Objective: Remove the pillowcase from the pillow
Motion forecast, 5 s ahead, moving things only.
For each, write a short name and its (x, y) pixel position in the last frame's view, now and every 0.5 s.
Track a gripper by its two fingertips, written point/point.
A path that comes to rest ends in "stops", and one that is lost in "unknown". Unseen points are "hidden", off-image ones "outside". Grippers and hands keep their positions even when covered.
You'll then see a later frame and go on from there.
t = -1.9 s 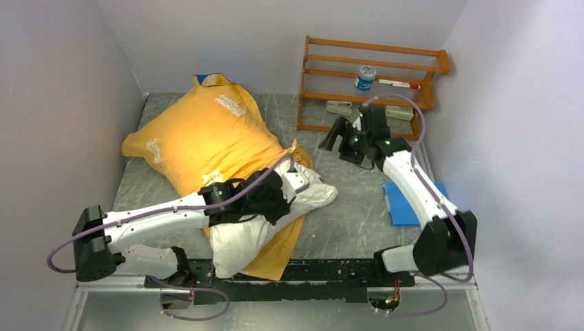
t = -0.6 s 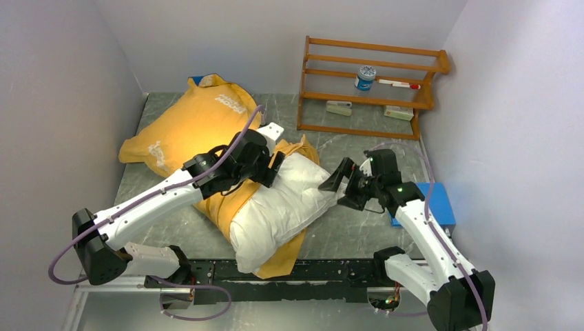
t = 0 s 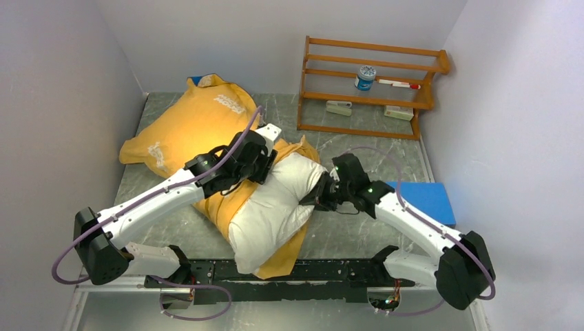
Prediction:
white pillow: (240, 176) (274, 162) (277, 162) (277, 163) (277, 160) (278, 158) stops
yellow pillowcase: (210, 154) (232, 152) (233, 152) (234, 153) (236, 153) (240, 152) (241, 152) (241, 152) (239, 151) (235, 147) (232, 147)
robot's left gripper: (258, 164)/(269, 170) (243, 154)/(264, 163) (252, 154)/(272, 166) (231, 145)/(255, 154) (242, 164)/(244, 165) (230, 164)/(235, 165) (278, 183)/(292, 193) (302, 210)/(318, 216) (306, 200)/(309, 201) (289, 195)/(289, 195) (272, 197)/(272, 197)
robot's right gripper: (302, 202)/(304, 203) (343, 164)/(358, 173) (336, 182)/(354, 193) (331, 194)/(350, 206) (334, 194)/(335, 194) (348, 170)/(348, 171) (342, 172)/(343, 172) (342, 172)/(342, 172) (341, 172)/(341, 172) (342, 168)/(343, 168) (336, 170)/(350, 180)

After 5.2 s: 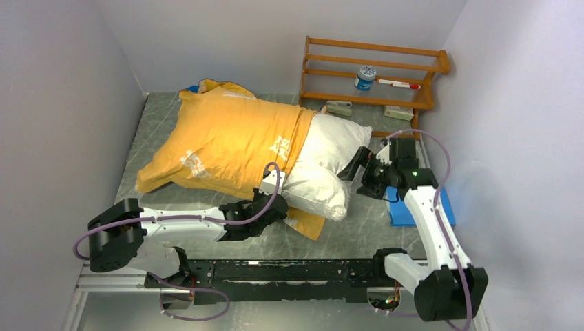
white pillow: (276, 155) (268, 156) (284, 155) (284, 164) (282, 169) (280, 174) (278, 180) (276, 187) (271, 192) (268, 196) (267, 198)
yellow pillowcase: (231, 146) (229, 146) (236, 149) (231, 157) (232, 159) (232, 164) (232, 171) (231, 178) (223, 183) (221, 183) (216, 185)
robot's left gripper: (273, 199)/(273, 199) (273, 200)/(273, 200) (264, 199)/(264, 199) (270, 212)/(270, 212) (292, 214)/(302, 226) (264, 144)/(290, 155) (280, 131)/(290, 136) (256, 151)/(257, 151) (245, 160)/(245, 160) (252, 127)/(277, 138) (295, 147)/(307, 156)
robot's right gripper: (337, 177)/(356, 190) (312, 198)/(320, 205) (361, 177)/(361, 178) (375, 153)/(392, 167) (329, 150)/(345, 158) (321, 179)/(329, 183) (316, 180)/(323, 184) (326, 149)/(346, 156) (326, 150)/(330, 152) (323, 164)/(324, 165) (324, 168)/(324, 168)

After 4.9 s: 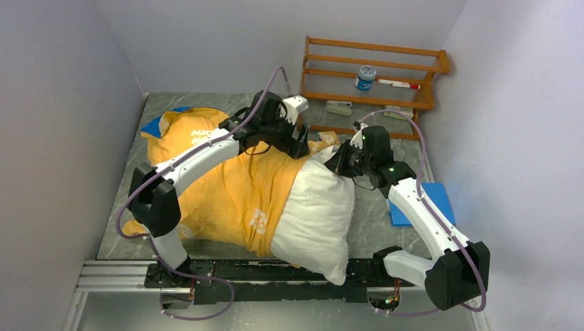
white pillow: (267, 198) (267, 199) (265, 197) (265, 189) (264, 187) (271, 181) (271, 181) (272, 183) (273, 182) (271, 166) (271, 169)
yellow pillowcase: (216, 185) (211, 186) (207, 186) (210, 186) (208, 184) (209, 177) (205, 178) (203, 180) (204, 179) (206, 171) (203, 172)
robot's left gripper: (293, 141)/(310, 153) (278, 144)/(278, 144) (236, 135)/(237, 135) (222, 130)/(242, 134) (231, 151)/(251, 157) (251, 159)/(251, 159) (246, 160)/(246, 160) (241, 165)/(251, 168) (224, 172)/(248, 180) (237, 207)/(254, 215) (269, 219)/(274, 221)
robot's right gripper: (323, 167)/(323, 167) (328, 160)/(329, 160) (326, 146)/(327, 146) (315, 139)/(335, 143) (293, 172)/(295, 172) (313, 157)/(314, 157) (314, 153)/(319, 154) (337, 175)/(360, 183) (327, 215)/(327, 216) (329, 170)/(329, 170) (327, 177)/(328, 178)

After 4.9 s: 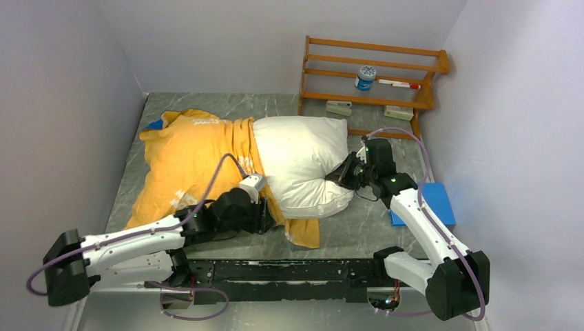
white pillow: (271, 169) (273, 168) (274, 167) (274, 168) (272, 169) (278, 161) (291, 165) (294, 172) (293, 176) stops
yellow pillowcase: (203, 172) (203, 172) (203, 172) (203, 172) (203, 172) (219, 173) (227, 174) (235, 178) (237, 183) stops
robot's left gripper: (266, 219)/(275, 222) (249, 213)/(249, 213) (238, 214)/(238, 214) (247, 214)/(247, 214) (248, 214)/(248, 214) (245, 208)/(245, 208) (246, 193)/(246, 194) (228, 193)/(254, 203) (228, 197)/(250, 204) (227, 197)/(227, 197) (221, 195)/(235, 198)
robot's right gripper: (327, 177)/(328, 178) (340, 166)/(341, 166) (341, 168)/(344, 169) (352, 178)/(374, 191) (322, 197)/(333, 210) (339, 157)/(339, 157) (357, 152)/(358, 153) (355, 175)/(356, 175) stops

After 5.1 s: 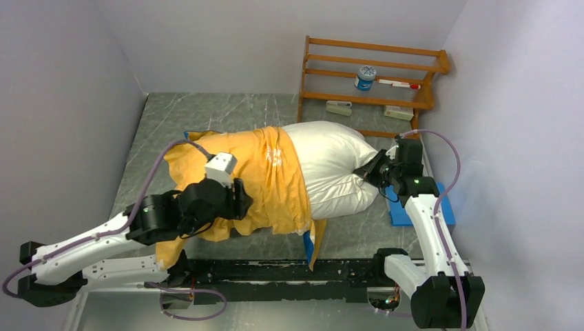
white pillow: (297, 176) (296, 176) (296, 176) (296, 174) (295, 172) (295, 170) (301, 170) (301, 177) (296, 187) (295, 193) (302, 198)
yellow pillowcase: (238, 185) (240, 192) (240, 191) (240, 190) (236, 189) (227, 188) (224, 193) (225, 199) (230, 204) (231, 209) (230, 213)
robot's left gripper: (238, 195)/(253, 199) (265, 209)/(265, 209) (235, 202)/(235, 202) (253, 200)/(279, 209) (270, 204)/(271, 204) (233, 201)/(234, 201) (248, 178)/(278, 189) (224, 143)/(255, 150) (235, 136)/(261, 142) (250, 164)/(250, 164) (244, 162)/(244, 162)
robot's right gripper: (357, 172)/(357, 173) (357, 173)/(358, 173) (362, 162)/(362, 162) (359, 164)/(360, 165) (361, 166)/(362, 167) (358, 162)/(358, 163) (368, 149)/(379, 157) (349, 120)/(368, 129) (320, 187)/(326, 189) (309, 162)/(329, 166) (305, 147)/(315, 149)

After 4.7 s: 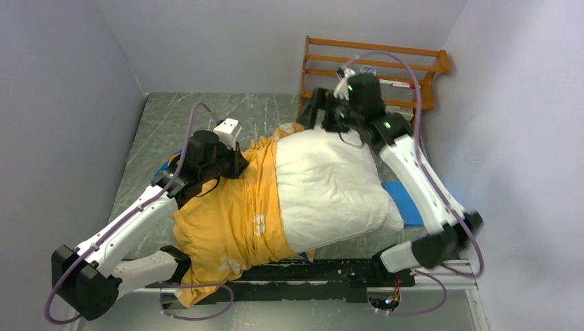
white pillow: (301, 195) (303, 200) (304, 203) (304, 205) (302, 205) (301, 203) (296, 200) (285, 188) (274, 164) (268, 160) (264, 157)
yellow pillowcase: (231, 212) (229, 213) (228, 213) (227, 217) (224, 218) (219, 218) (215, 217) (211, 210) (210, 189) (207, 184) (203, 179)
robot's left gripper: (248, 163)/(248, 164) (228, 164)/(228, 164) (204, 153)/(232, 152) (266, 166)/(269, 167) (216, 158)/(217, 158) (224, 154)/(224, 154) (226, 150)/(226, 150) (210, 142)/(210, 142) (226, 101)/(226, 101) (207, 116)/(231, 113) (192, 132)/(217, 129)
robot's right gripper: (297, 121)/(320, 125) (322, 152)/(322, 152) (323, 160)/(323, 160) (324, 162)/(325, 162) (335, 157)/(335, 157) (308, 145)/(333, 147) (309, 172)/(309, 172) (334, 154)/(337, 155) (312, 177)/(329, 177) (314, 177)/(337, 187) (302, 171)/(303, 172)

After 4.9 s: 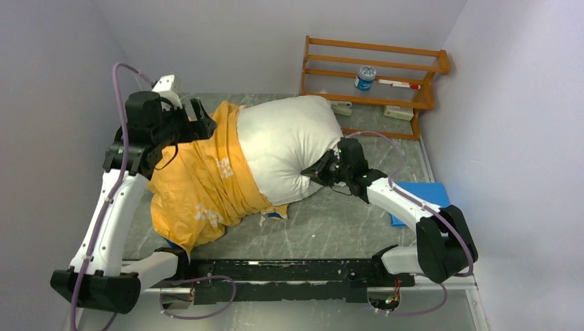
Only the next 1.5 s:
robot's left gripper: (190, 127)/(216, 124) (249, 184)/(272, 192) (240, 190)/(261, 192) (240, 198)/(240, 198)
robot's right gripper: (302, 173)/(304, 175) (308, 166)/(308, 167) (312, 169)/(312, 169) (328, 164)/(329, 165)

